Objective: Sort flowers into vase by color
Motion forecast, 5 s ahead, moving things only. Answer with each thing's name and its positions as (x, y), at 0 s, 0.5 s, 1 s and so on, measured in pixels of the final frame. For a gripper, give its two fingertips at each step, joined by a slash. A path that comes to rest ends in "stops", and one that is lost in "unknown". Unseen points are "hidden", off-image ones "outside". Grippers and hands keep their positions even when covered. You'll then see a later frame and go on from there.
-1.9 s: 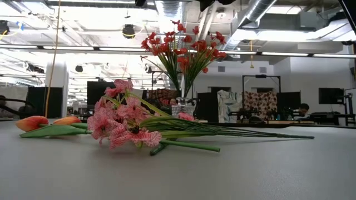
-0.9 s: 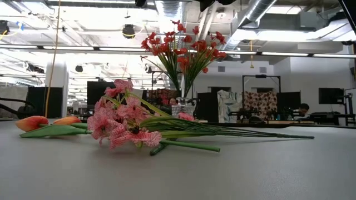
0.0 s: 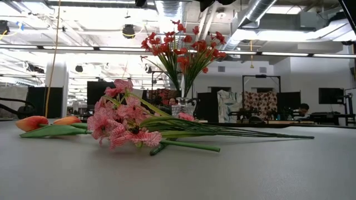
robot's left gripper: outside outside outside outside outside outside outside (125, 24)/(129, 14) (132, 24)/(135, 14) stops
robot's right gripper: outside outside outside outside outside outside (195, 9)/(188, 21) (203, 50)/(194, 61) (218, 86)/(208, 94) (233, 112)/(224, 115) (238, 128)/(228, 128)

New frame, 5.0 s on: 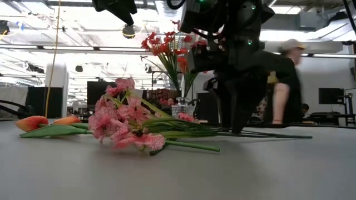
pink long-stemmed flower bunch: (161, 123) (162, 122) (173, 92) (183, 63) (192, 39) hidden hidden hidden hidden hidden hidden
robot's left gripper: (132, 24)/(135, 14) (132, 24)/(135, 14) (131, 24)/(134, 14) (135, 12)/outside (132, 2)/outside outside outside outside outside outside outside
robot's right gripper: (238, 128)/(228, 128) (236, 136)/(226, 135) (234, 140)/(231, 140) (230, 102)/(230, 102) (233, 45)/(233, 45) (269, 5)/(269, 6) outside outside outside outside outside

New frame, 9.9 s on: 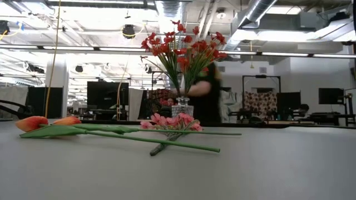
robot's left gripper: outside outside outside outside outside outside outside outside outside (146, 29)/(153, 18) (164, 25)/(171, 12)

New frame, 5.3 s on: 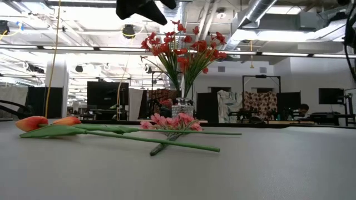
robot's left gripper: (166, 23)/(173, 9) (166, 22)/(173, 8) (163, 22)/(171, 5) (158, 27)/(176, 9) (151, 58)/(173, 49) (138, 80)/(161, 75) (118, 106)/(141, 102) (114, 131)/(136, 125) (118, 133)/(134, 129) (119, 131)/(126, 130) (122, 131)/(123, 131)
robot's right gripper: outside outside (278, 8)/(278, 8) (275, 17)/(275, 17) (274, 18)/(274, 19) (274, 22)/(274, 23) stops

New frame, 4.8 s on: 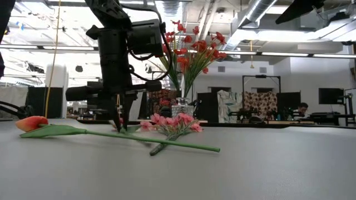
orange tulip: (128, 131) (118, 125) (133, 93) (134, 54) hidden hidden hidden hidden hidden hidden hidden
orange tulip: (92, 133) (92, 132) (82, 119) (78, 124) (77, 129) stops
robot's left gripper: (122, 131)/(124, 130) (123, 128)/(123, 128) (141, 89)/(141, 89) (140, 49)/(140, 49) (129, 19)/(129, 18) outside outside outside outside outside outside

